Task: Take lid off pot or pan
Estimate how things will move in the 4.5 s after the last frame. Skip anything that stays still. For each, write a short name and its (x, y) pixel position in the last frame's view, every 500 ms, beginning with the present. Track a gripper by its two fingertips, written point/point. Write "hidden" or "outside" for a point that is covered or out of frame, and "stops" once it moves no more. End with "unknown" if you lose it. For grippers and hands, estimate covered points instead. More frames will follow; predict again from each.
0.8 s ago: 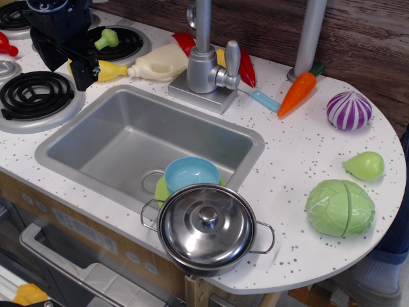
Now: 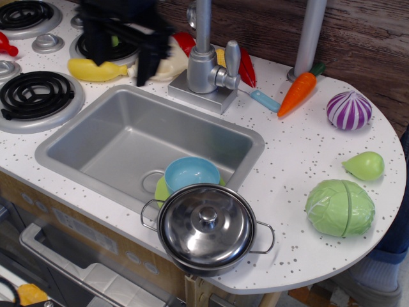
steel pot lid: (207, 224) (207, 224) (207, 224) (207, 224) (209, 226) (215, 228) (227, 184) (257, 155) (281, 159) (290, 164)
steel pot with handles: (207, 230) (207, 230) (207, 230) (207, 230) (209, 230) (215, 230) (211, 231) stops
black robot gripper: (98, 65)/(140, 85) (152, 145)/(200, 166) (187, 205)/(241, 225) (194, 228)/(249, 244) (200, 228)/(242, 236) (210, 229)/(228, 230) (220, 181)/(239, 183) (249, 150)/(271, 153) (269, 132)/(300, 139) (270, 122)/(316, 134)

